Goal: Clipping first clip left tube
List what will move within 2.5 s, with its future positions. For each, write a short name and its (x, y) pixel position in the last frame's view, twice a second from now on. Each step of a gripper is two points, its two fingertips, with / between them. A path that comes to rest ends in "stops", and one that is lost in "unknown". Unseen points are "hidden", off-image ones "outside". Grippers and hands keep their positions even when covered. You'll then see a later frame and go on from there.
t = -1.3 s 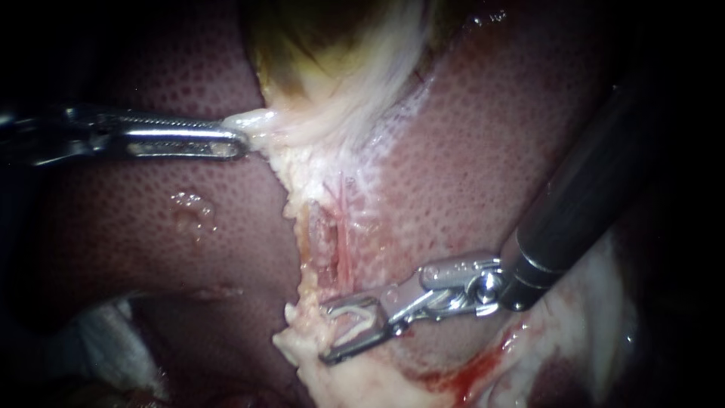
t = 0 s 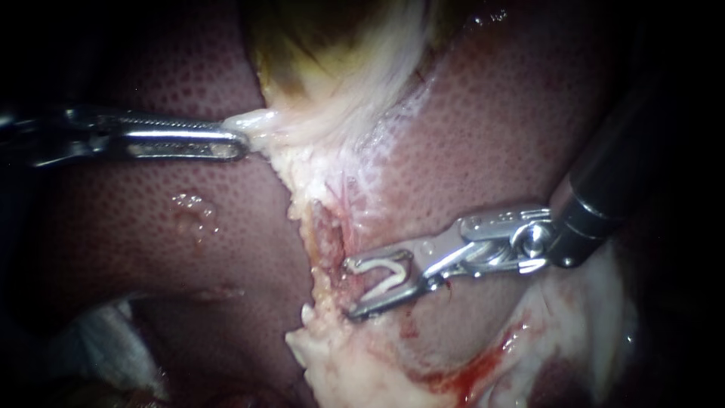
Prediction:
white surgical clip: (378, 282) (351, 283) (324, 283) (310, 297) (308, 300) (299, 303)
right gripper: (346, 264)/(346, 315) (318, 265)/(321, 316) (290, 266)/(296, 316) (276, 281)/(282, 334) (273, 288)/(278, 335) (264, 304)/(266, 316)

